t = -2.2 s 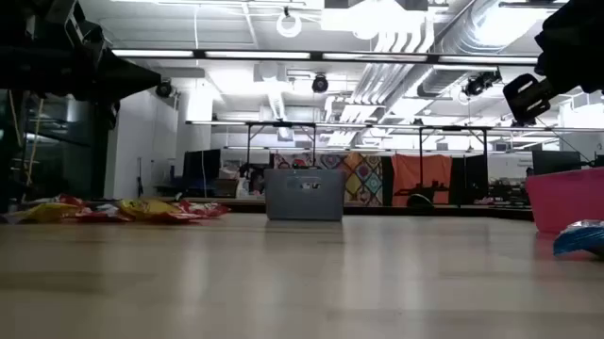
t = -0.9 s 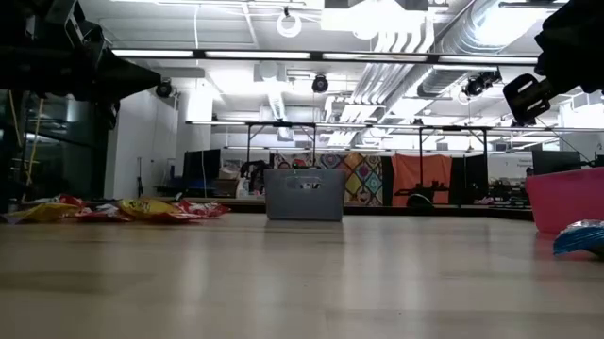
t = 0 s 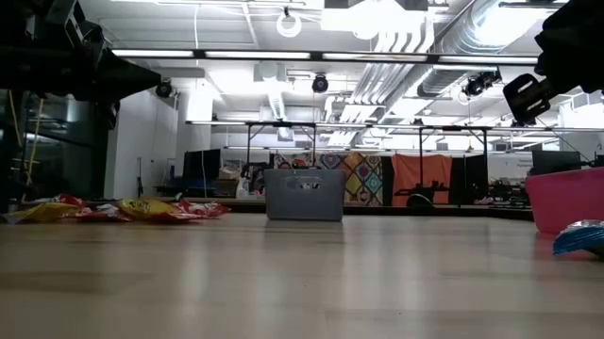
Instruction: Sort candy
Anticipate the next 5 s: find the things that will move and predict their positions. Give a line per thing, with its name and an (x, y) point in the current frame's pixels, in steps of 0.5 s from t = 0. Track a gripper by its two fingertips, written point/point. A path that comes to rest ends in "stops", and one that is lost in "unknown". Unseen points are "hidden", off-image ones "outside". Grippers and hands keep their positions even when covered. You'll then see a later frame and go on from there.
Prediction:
robot's left gripper: (162, 82)/(162, 82) (161, 45)/(161, 45) (172, 37)/(174, 30) (111, 175)/(133, 173) (141, 203)/(162, 200) (141, 212)/(152, 211) (190, 115)/(190, 115) outside outside outside (192, 21)/outside
robot's right gripper: (539, 42)/(539, 43) (539, 42)/(539, 43) (539, 43)/(539, 43) (539, 42)/(539, 42) (539, 42)/(539, 42) (539, 42)/(539, 42) (539, 42)/(539, 42) (539, 43)/(539, 43) (539, 42)/(539, 42) (539, 42)/(539, 42) (516, 49)/(516, 49)

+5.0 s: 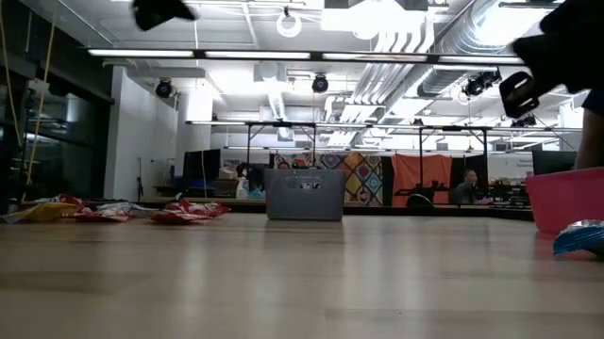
robot's left gripper: (200, 17)/outside (223, 10)/outside outside outside outside outside outside outside outside outside outside
robot's right gripper: (507, 47)/(507, 47) outside outside outside/(506, 15) outside outside outside outside outside outside outside

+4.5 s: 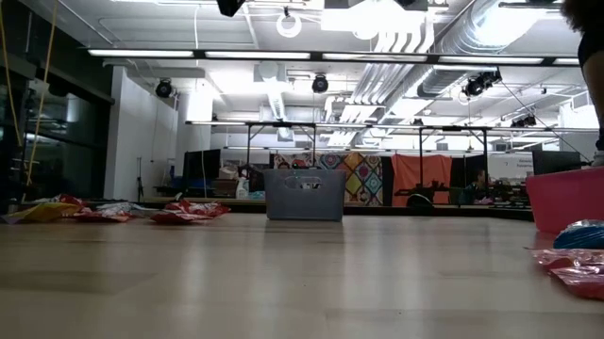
robot's left gripper: outside outside outside outside outside outside outside outside outside (94, 129)/(104, 129) (50, 182)/(68, 187)

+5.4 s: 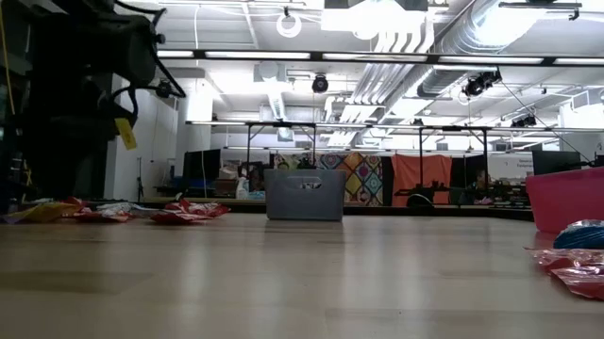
yellow candy packet: (43, 213) (42, 214) (83, 153) (209, 9) hidden hidden hidden hidden hidden hidden hidden
robot's left gripper: (48, 194)/(61, 201) (42, 205)/(46, 214) (82, 141)/(82, 141) outside outside outside outside outside outside outside outside

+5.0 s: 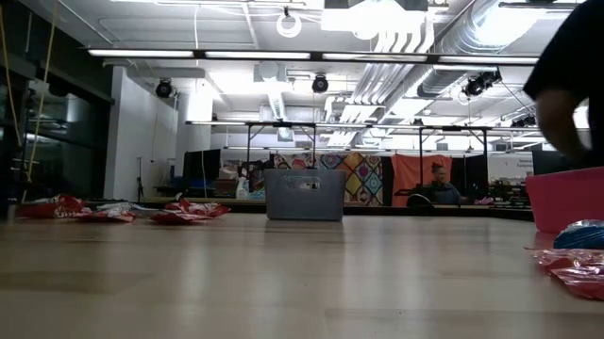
robot's left gripper: outside outside (173, 13)/outside (174, 5)/outside (173, 3)/outside (173, 4)/outside (177, 6)/outside outside outside outside outside
robot's right gripper: outside outside outside/(513, 1) outside outside outside outside (368, 3)/(368, 3) outside outside outside

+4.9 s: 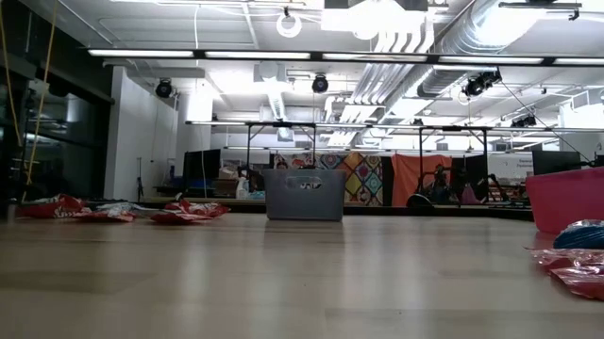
robot's left gripper: outside outside outside outside outside (166, 70)/(175, 50) (137, 141)/(155, 141) (120, 174)/(142, 179) (119, 197)/(140, 203) (122, 203)/(130, 205) (141, 178)/(141, 178)
robot's right gripper: outside outside outside/(355, 5) outside/(359, 15) outside/(360, 15) outside/(352, 24) (339, 61)/(361, 75) (345, 81)/(360, 93) (340, 77)/(356, 91) (337, 75)/(354, 89) (336, 70)/(352, 84)

